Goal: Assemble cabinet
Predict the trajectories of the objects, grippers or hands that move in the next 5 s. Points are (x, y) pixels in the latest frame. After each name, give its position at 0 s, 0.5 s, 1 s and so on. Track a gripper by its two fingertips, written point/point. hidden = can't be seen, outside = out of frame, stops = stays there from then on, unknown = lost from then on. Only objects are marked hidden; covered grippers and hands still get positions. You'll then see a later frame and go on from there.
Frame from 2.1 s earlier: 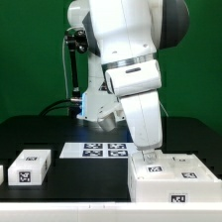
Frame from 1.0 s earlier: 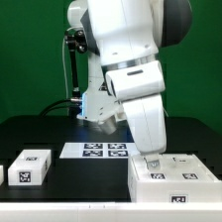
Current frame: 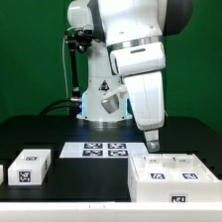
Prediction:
gripper: (153, 149)/(149, 139) (162, 140)/(163, 132) (153, 140)/(171, 133) (138, 141)/(170, 135) (150, 136)/(185, 130) (146, 141)/(180, 135) (146, 149)/(180, 143) (142, 157)/(176, 154) (142, 159)/(176, 156) (147, 174)/(180, 171) (152, 175)/(172, 173)

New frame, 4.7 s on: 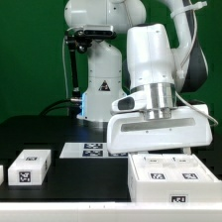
white cabinet door: (155, 169) (154, 166) (153, 166) (152, 166) (144, 166) (144, 162) (138, 161) (131, 162) stops
white cabinet body: (172, 181) (171, 179) (170, 179) (168, 179) (161, 178) (161, 175) (154, 175) (146, 177) stops
gripper: (145, 176)/(179, 173) (154, 175)/(164, 174) (159, 175)/(159, 175) (158, 175)/(159, 175) (143, 176)/(173, 174) (145, 166)/(179, 163) (170, 164)/(203, 159) (162, 170)/(194, 167) (152, 166)/(184, 163) (141, 164)/(174, 162) (139, 165)/(172, 163)

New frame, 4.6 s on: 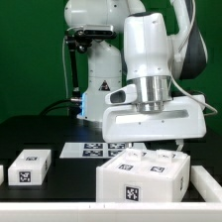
gripper: (139, 165)/(172, 163) (138, 165)/(171, 164) (134, 166)/(166, 166) (142, 161)/(174, 161) (143, 161)/(175, 161) (145, 166)/(177, 165) (148, 166)/(180, 165) (156, 169)/(189, 169) (156, 164)/(189, 164) (157, 163)/(190, 163) (151, 162)/(185, 162)

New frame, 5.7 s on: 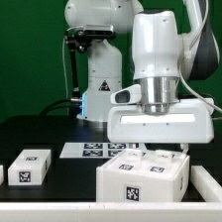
white cabinet door: (130, 162) (129, 161) (126, 160) (126, 160) (129, 155) (134, 147) (140, 146) (148, 148) (151, 151) (155, 157) (155, 158)
white cabinet body: (144, 177) (143, 177) (139, 176) (139, 176) (143, 171) (149, 162) (155, 160) (163, 157) (163, 153) (166, 156) (168, 157)
gripper: (144, 166)/(177, 167) (155, 166)/(165, 167) (155, 166)/(165, 167) (155, 166)/(165, 167) (157, 148)/(168, 147) (156, 136)/(167, 135) (156, 117)/(168, 116) (155, 116)/(166, 115) (153, 104)/(165, 102) (161, 107)/(174, 106) (162, 108)/(175, 106)

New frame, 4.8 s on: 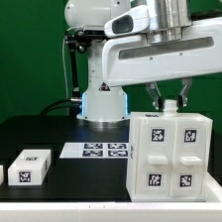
gripper: (164, 108)/(177, 106) (160, 108)/(173, 106) (150, 110)/(183, 106) (146, 111)/(186, 106) (123, 83)/(161, 77) (103, 88)/(140, 83) (59, 108)/(96, 105) (49, 121)/(84, 119) (28, 140)/(63, 140) (14, 148)/(49, 149) (2, 147)/(37, 149)

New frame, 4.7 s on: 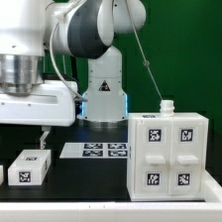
white cabinet top block: (30, 167) (30, 167) (30, 167) (30, 167) (31, 167) (35, 159) (49, 136) (70, 112) (97, 99) (127, 89) (151, 85)
gripper: (0, 146)/(36, 148) (8, 150)/(43, 150) (11, 155)/(45, 155) (13, 159)/(47, 160) (18, 162)/(46, 162) (18, 162)/(46, 162) (42, 119)/(73, 118) (48, 114)/(78, 113) (93, 86)/(126, 86) (105, 86)/(138, 86) (137, 78)/(172, 79)

